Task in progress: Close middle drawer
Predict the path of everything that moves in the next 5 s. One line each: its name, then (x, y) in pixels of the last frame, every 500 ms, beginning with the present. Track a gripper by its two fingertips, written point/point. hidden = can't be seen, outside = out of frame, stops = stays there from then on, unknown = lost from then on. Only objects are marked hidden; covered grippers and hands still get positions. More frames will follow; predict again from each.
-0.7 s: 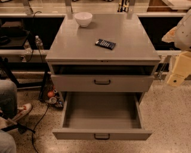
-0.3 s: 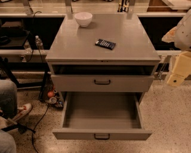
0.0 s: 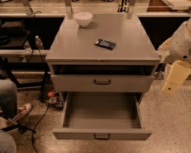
robot gripper: (165, 96)/(161, 88) (147, 120)/(144, 114) (140, 131)/(137, 126) (139, 136)/(136, 130) outside outside outside outside outside (135, 149)/(136, 147) (134, 145)/(135, 144)

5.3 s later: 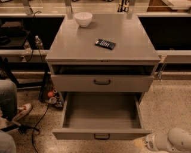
gray drawer with black handle: (102, 116) (102, 115) (102, 114) (102, 113) (102, 112) (102, 110) (102, 108) (102, 107) (101, 105) (101, 104) (101, 103)
robot gripper: (133, 141)/(135, 140) (131, 138)/(133, 137) (130, 134)/(131, 133) (128, 132)/(130, 131) (128, 129)/(130, 128) (128, 124)/(130, 123) (128, 121)/(130, 120) (127, 118)/(129, 117) (125, 114)/(127, 113) (122, 110)/(124, 109) (120, 109)/(122, 108)

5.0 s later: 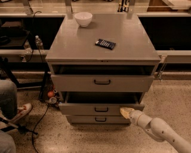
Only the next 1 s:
robot gripper: (120, 109)/(122, 108) (119, 106)/(121, 105) (116, 103)/(118, 102)

